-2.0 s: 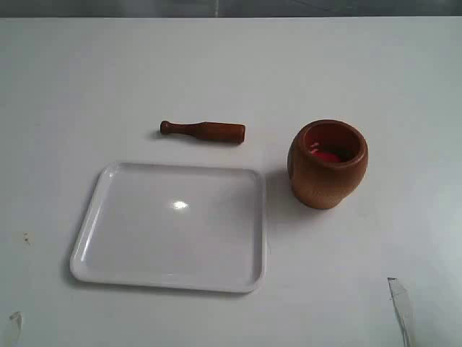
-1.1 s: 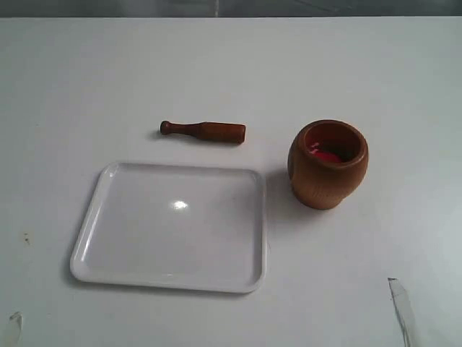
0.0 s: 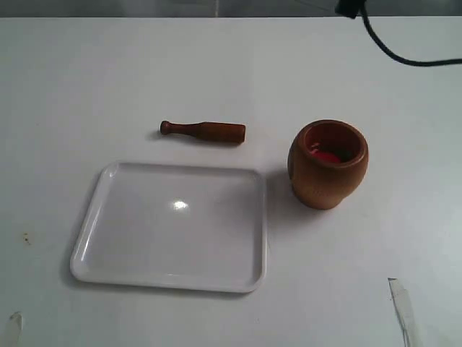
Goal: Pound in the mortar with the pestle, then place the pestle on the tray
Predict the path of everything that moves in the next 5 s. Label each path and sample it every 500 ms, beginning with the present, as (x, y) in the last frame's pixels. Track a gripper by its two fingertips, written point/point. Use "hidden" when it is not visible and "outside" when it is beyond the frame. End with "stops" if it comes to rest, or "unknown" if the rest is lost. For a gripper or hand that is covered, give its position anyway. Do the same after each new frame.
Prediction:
brown wooden pestle: (205, 132) (205, 132) (205, 132) (205, 132) (205, 132) (204, 125) (182, 70) (242, 49) (344, 82) (329, 98) (328, 114)
robot's right gripper: outside (229, 66)/(229, 66) (176, 116)/(176, 116) (172, 128)/(174, 99) (178, 142)/(180, 116) (180, 131)/(181, 120) (156, 75)/(160, 64) outside (342, 56)/(360, 50) (319, 76)/(336, 69) (322, 91)/(337, 87)

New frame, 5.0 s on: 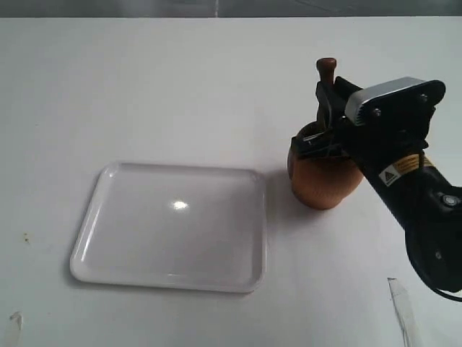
brown wooden pestle: (328, 114) (354, 64) (329, 111) (347, 88) (365, 66) (373, 48) (365, 39) (333, 44) (227, 167) (170, 200) (176, 201)
brown wooden mortar with red contents: (328, 164) (328, 164) (328, 166) (329, 167) (331, 168) (332, 170) (332, 174) stops
robot's right gripper: (322, 91)/(337, 87) (348, 39)/(366, 35) (322, 77)/(338, 72) (325, 80)/(340, 75) (357, 27)/(377, 21) (332, 76)/(348, 70) (330, 63)/(347, 57) outside (161, 170)/(165, 152) (128, 209)/(130, 195) (139, 208)/(145, 182)

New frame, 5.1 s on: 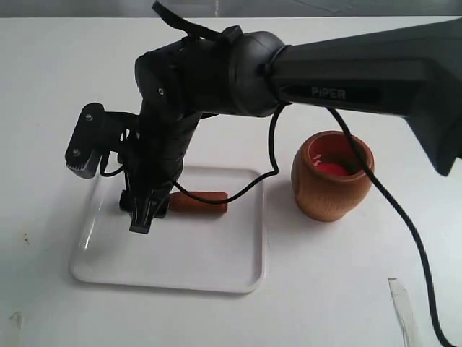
brown wooden pestle: (179, 202) (182, 182) (183, 176) (183, 175) stops
robot's right gripper: (137, 218)/(148, 174) (113, 141)/(138, 90) (286, 22)/outside outside outside (435, 225)/(435, 225) (390, 297)/(390, 297) (421, 240)/(421, 240) outside outside outside

